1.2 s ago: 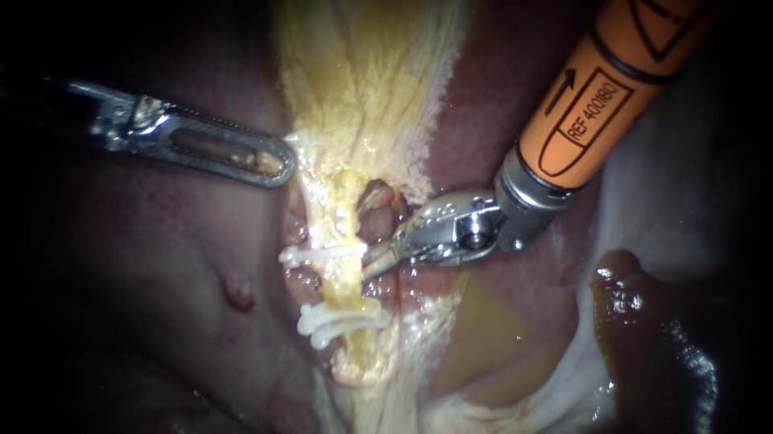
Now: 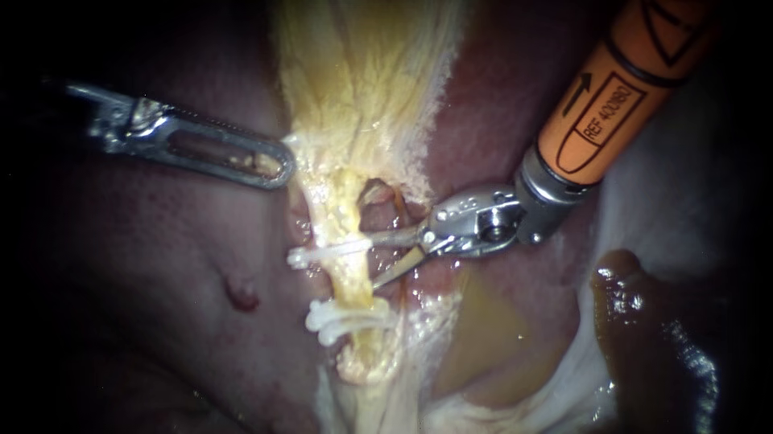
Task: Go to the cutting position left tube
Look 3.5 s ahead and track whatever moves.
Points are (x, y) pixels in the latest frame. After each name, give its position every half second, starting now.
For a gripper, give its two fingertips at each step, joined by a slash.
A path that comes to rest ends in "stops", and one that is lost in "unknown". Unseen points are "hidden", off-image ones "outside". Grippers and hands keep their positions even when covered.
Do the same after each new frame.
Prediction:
yellowish tube with white clips: (348, 272) (342, 269) (342, 269) (341, 269) (332, 270) (328, 271) stops
right gripper (curved scissors): (344, 244)/(358, 294) (354, 237)/(367, 292) (346, 249)/(358, 305) (321, 260)/(329, 315) (284, 265)/(294, 321) (269, 269)/(279, 326) (258, 272)/(269, 330) (252, 274)/(263, 333)

